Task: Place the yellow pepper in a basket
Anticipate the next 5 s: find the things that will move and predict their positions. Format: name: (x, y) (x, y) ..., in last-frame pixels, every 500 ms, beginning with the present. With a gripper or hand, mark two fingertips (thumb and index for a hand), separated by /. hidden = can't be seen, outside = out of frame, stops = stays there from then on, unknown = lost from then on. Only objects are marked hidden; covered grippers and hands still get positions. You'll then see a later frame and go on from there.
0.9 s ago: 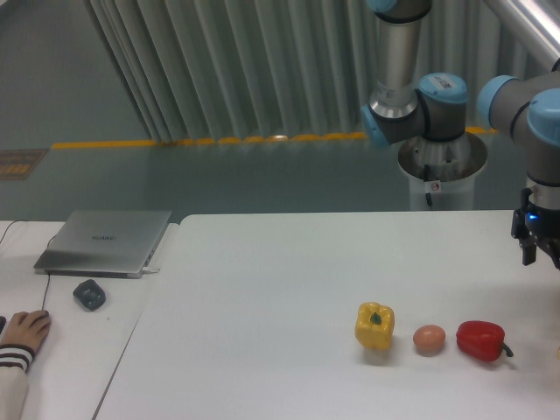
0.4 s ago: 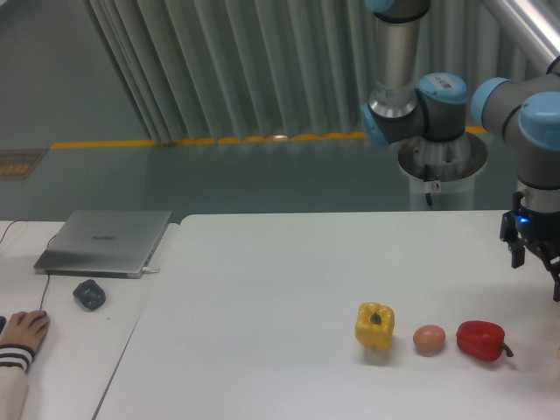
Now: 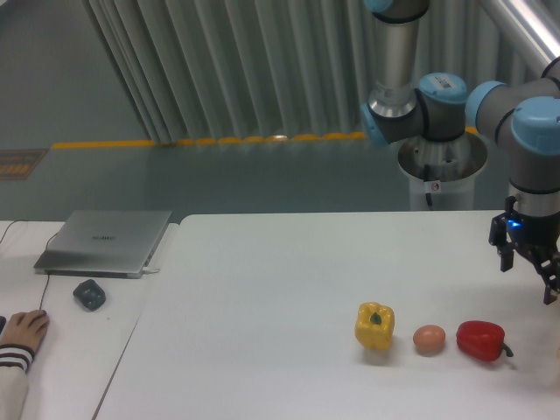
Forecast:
yellow bell pepper: (374, 326) (374, 326) (374, 326) (374, 326) (374, 326) (374, 326) (374, 326) (374, 326) (374, 325) (382, 318) (446, 295)
gripper: (551, 298)/(509, 269) (531, 305)/(480, 282) (472, 306)/(422, 287) (413, 308)/(366, 297) (388, 316)/(343, 304) (389, 320)/(345, 308) (394, 322)/(349, 310) (399, 326)/(354, 315) (392, 328)/(357, 320) (392, 321)/(373, 315) (454, 295)/(436, 285)

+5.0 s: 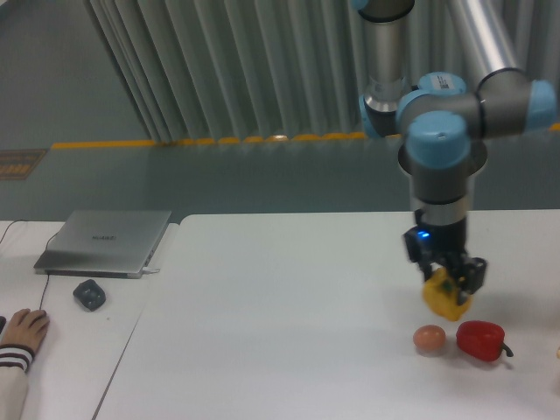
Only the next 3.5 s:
yellow bell pepper: (446, 295) (519, 283) hidden hidden hidden hidden hidden hidden
human hand: (6, 325)/(18, 312) (0, 321)/(6, 307) outside outside outside outside outside outside
gripper: (454, 295)/(436, 285) (526, 288)/(508, 275) outside outside outside outside outside outside/(521, 253)

